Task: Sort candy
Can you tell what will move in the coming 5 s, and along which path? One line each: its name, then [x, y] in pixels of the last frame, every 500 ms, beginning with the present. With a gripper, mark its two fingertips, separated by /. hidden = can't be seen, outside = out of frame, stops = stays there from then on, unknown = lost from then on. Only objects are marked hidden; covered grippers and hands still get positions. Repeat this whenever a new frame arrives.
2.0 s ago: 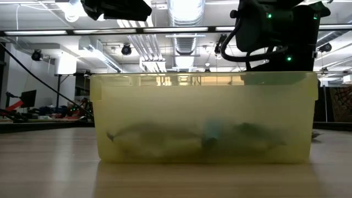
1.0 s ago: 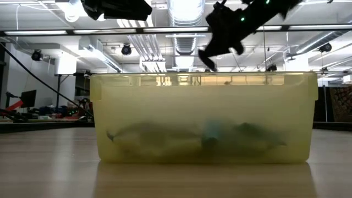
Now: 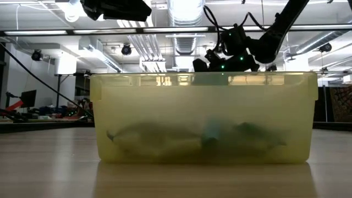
robot's left gripper: [145, 18]/[149, 13] [145, 18]/[149, 13] [145, 18]/[149, 13] [145, 18]/[149, 13] [145, 18]/[149, 13] [145, 18]/[149, 13] [145, 18]/[149, 13] [145, 18]/[149, 13] outside outside outside
robot's right gripper: [193, 84]/[196, 85] [203, 76]/[206, 80] [248, 67]/[250, 73] outside outside outside outside outside outside outside outside

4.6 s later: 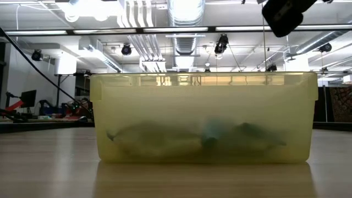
robot's left gripper: outside outside outside outside [188, 56]/[188, 56] [182, 67]/[184, 67] [192, 42]/[194, 41] [177, 4]/outside outside outside outside
robot's right gripper: outside outside outside outside/[236, 0] outside/[238, 6] [236, 5]/[237, 16] [288, 45]/[275, 56] outside outside outside [270, 61]/[270, 61]

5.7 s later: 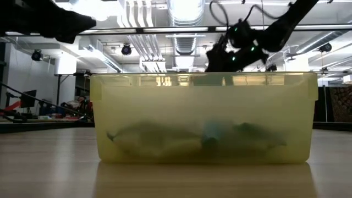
robot's left gripper: [93, 20]/[90, 18] [86, 34]/[82, 31] [76, 14]/[71, 11] [76, 32]/[71, 29] [78, 46]/[74, 44] [79, 53]/[75, 51] [80, 58]/[75, 56] [80, 60]/[76, 58] [80, 60]/[76, 58] [80, 57]/[76, 55] [80, 57]/[76, 55]
robot's right gripper: [199, 78]/[201, 80] [190, 79]/[192, 83] [222, 51]/[219, 56] [263, 40]/[256, 44] [274, 35]/[267, 40] [274, 37]/[267, 42] [276, 32]/[269, 40] [272, 45]/[269, 53] [281, 49]/[275, 55] [282, 55]/[275, 61] [282, 55]/[275, 61]

